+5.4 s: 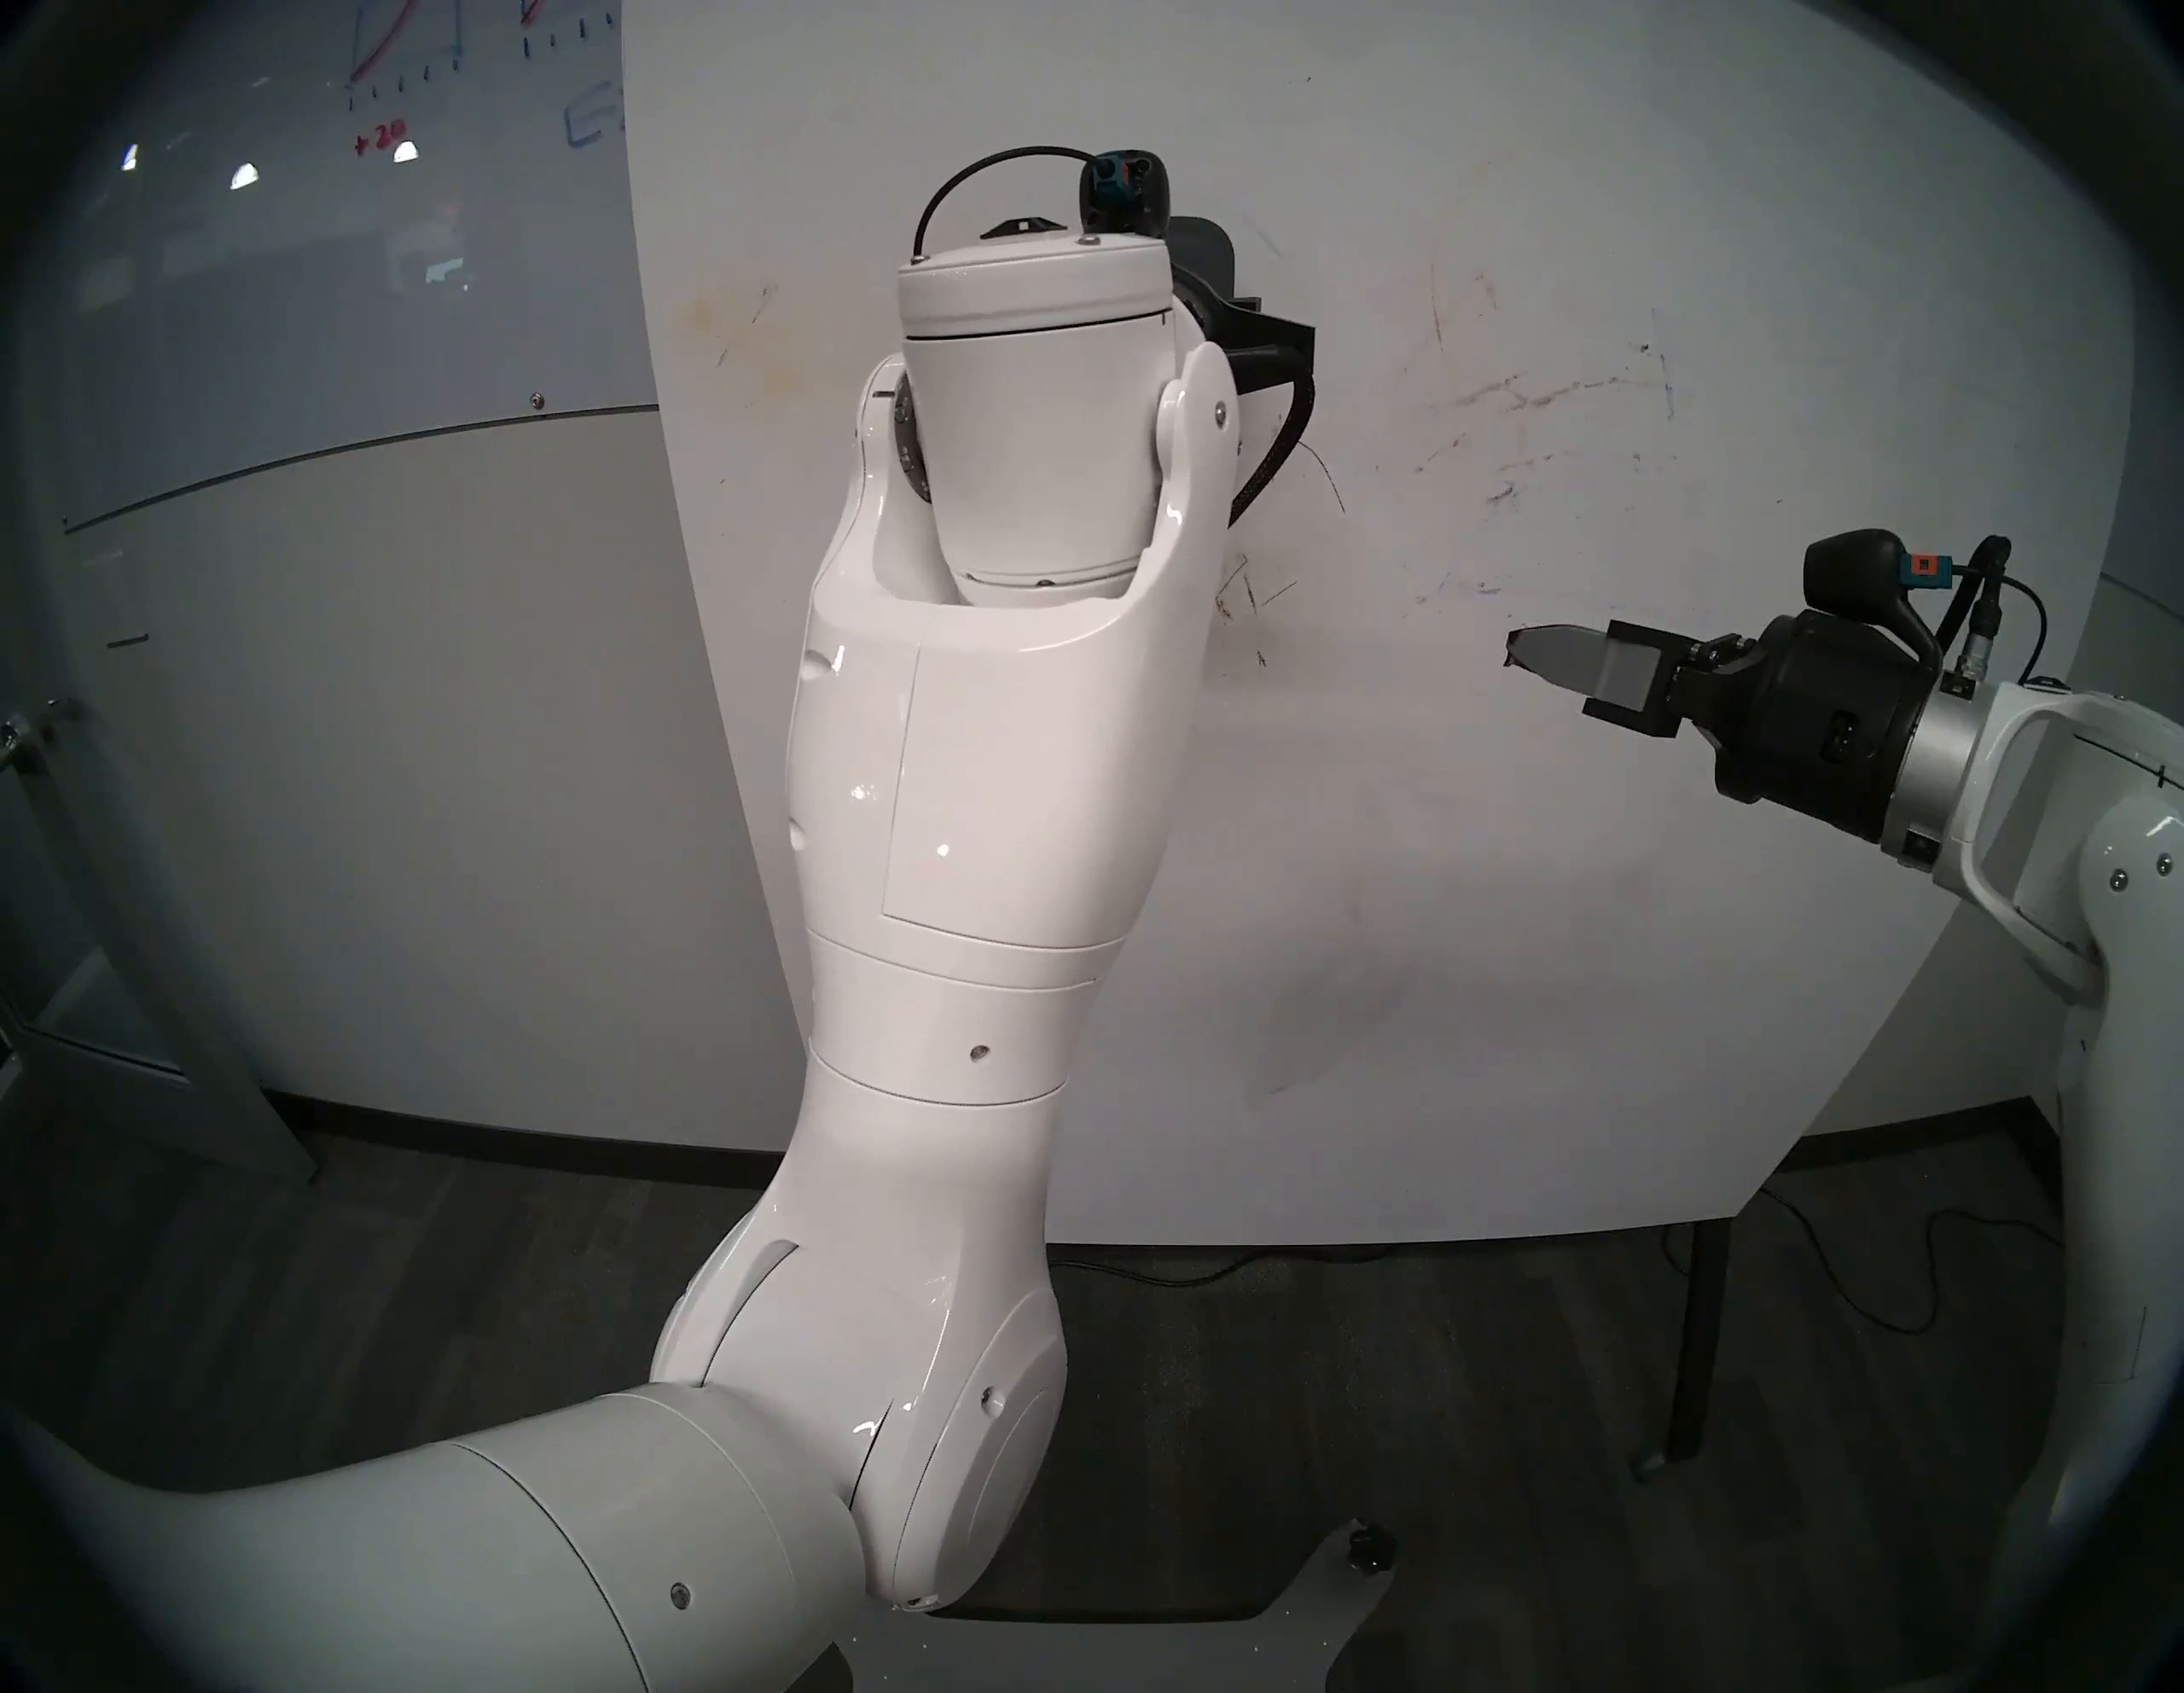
dark gray eraser: (1184, 331) (1150, 325) (1116, 320) (1131, 311) (1185, 309) (1192, 310) (1128, 308) (1064, 307) (983, 296) (912, 326) (846, 367)
robot's left gripper: (1164, 305)/(1243, 300) (1075, 294)/(1152, 286) (1075, 287)/(1151, 278) (1102, 281)/(1179, 275) (1165, 275)/(1242, 270) (1174, 277)/(1252, 272) (1110, 277)/(1187, 271) (1037, 283)/(1112, 275) (957, 268)/(1031, 258) (862, 285)/(935, 273) (813, 336)/(884, 324)

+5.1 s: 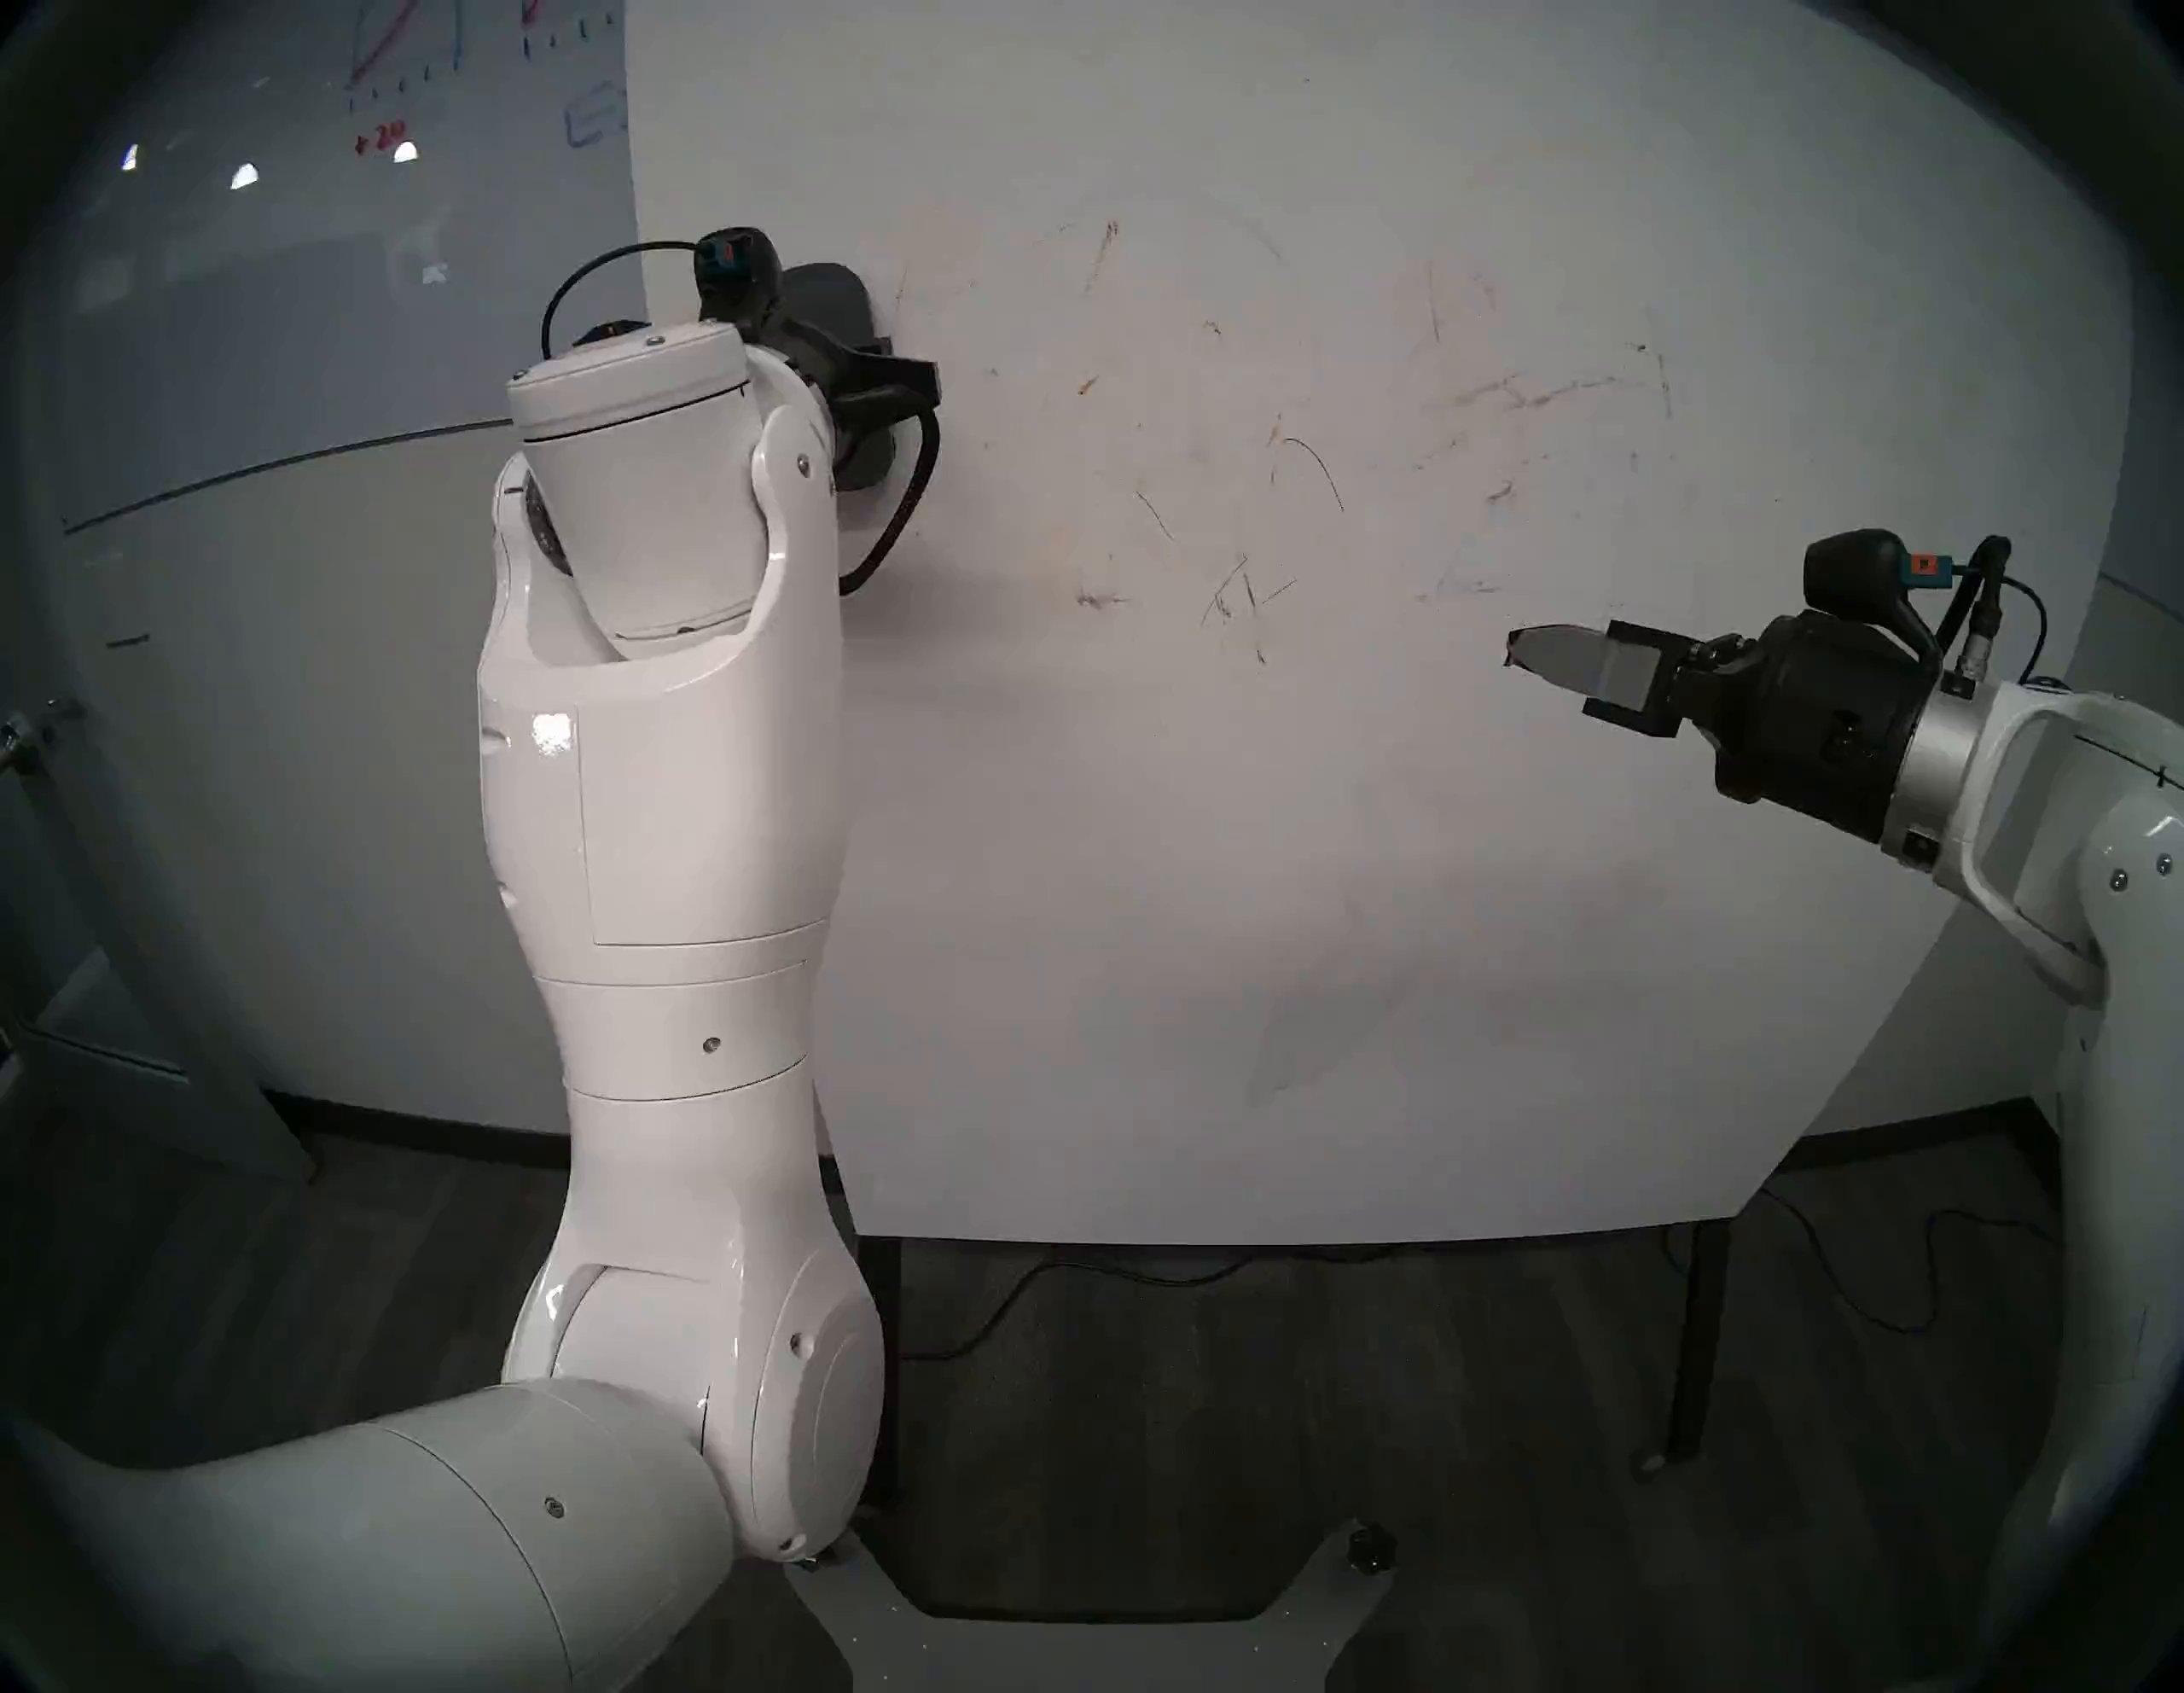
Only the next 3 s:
dark gray eraser: (833, 376) (822, 461) (857, 546) (867, 573) stops
robot's left gripper: (807, 350)/(879, 338) (797, 437)/(866, 426) (835, 519)/(902, 514) (847, 548)/(913, 544) (820, 532)/(932, 528) (832, 491)/(964, 486) (834, 519)/(972, 518)

